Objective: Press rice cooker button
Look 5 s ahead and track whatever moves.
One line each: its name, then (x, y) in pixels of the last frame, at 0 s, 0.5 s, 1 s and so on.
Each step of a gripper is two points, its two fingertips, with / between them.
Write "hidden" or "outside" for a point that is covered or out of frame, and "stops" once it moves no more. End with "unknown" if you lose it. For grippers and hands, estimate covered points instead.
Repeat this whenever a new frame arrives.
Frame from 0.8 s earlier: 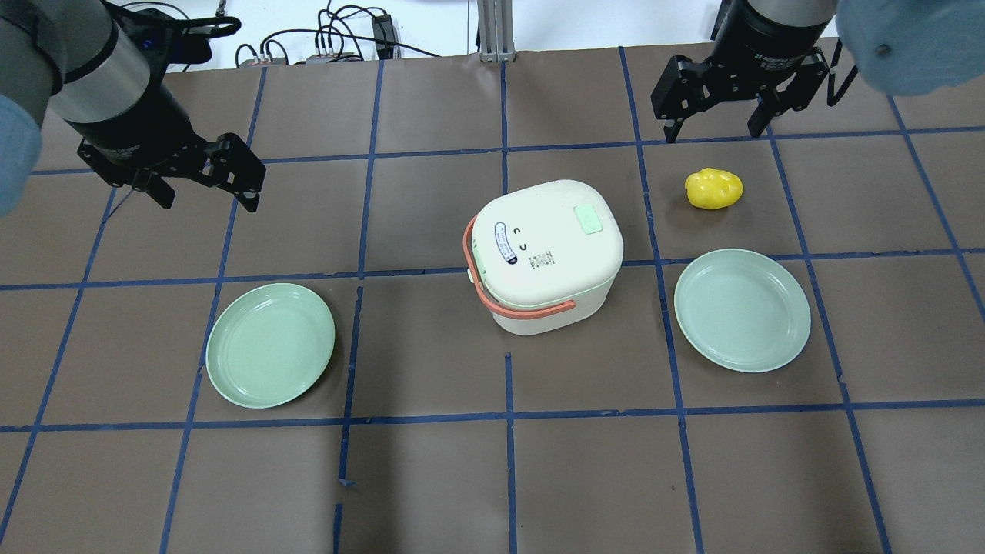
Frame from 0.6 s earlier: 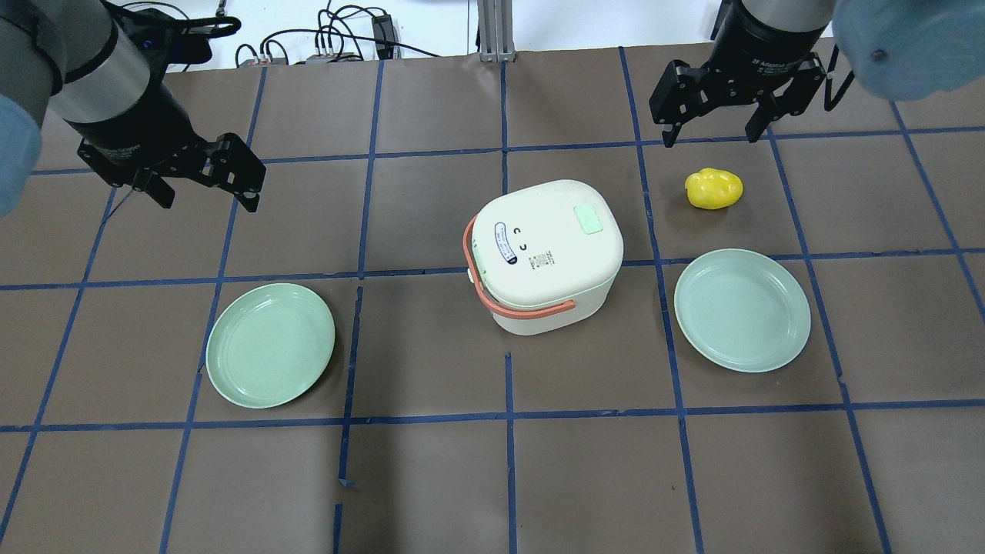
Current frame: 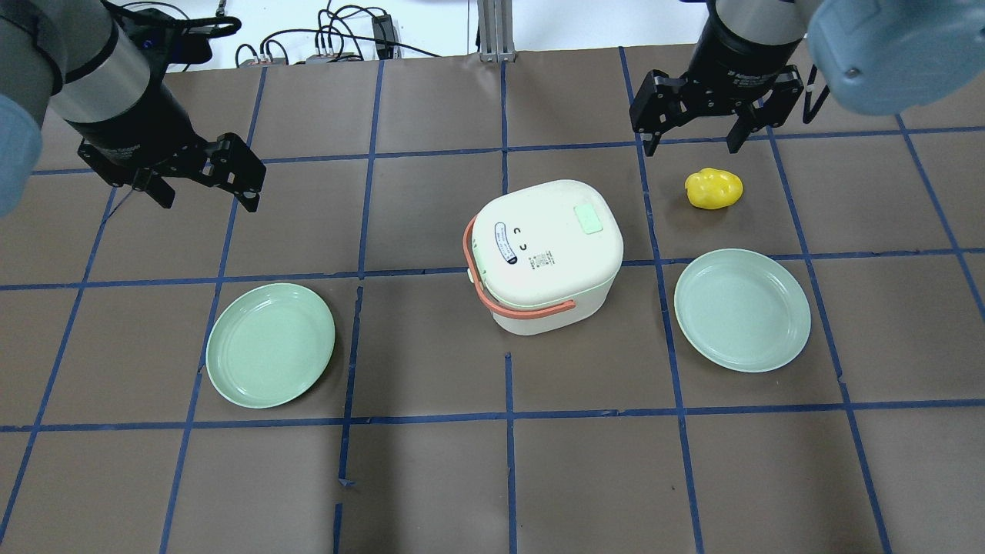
robot's right gripper: (652, 149)/(729, 146) (578, 174)/(645, 175) (586, 212)/(594, 212) (590, 214)/(591, 214) (593, 216)/(594, 216) (593, 216)/(593, 216) (593, 215)/(594, 215) (593, 216)/(593, 216) (596, 208)/(598, 207) (607, 163)/(656, 160) (668, 128)/(751, 125)

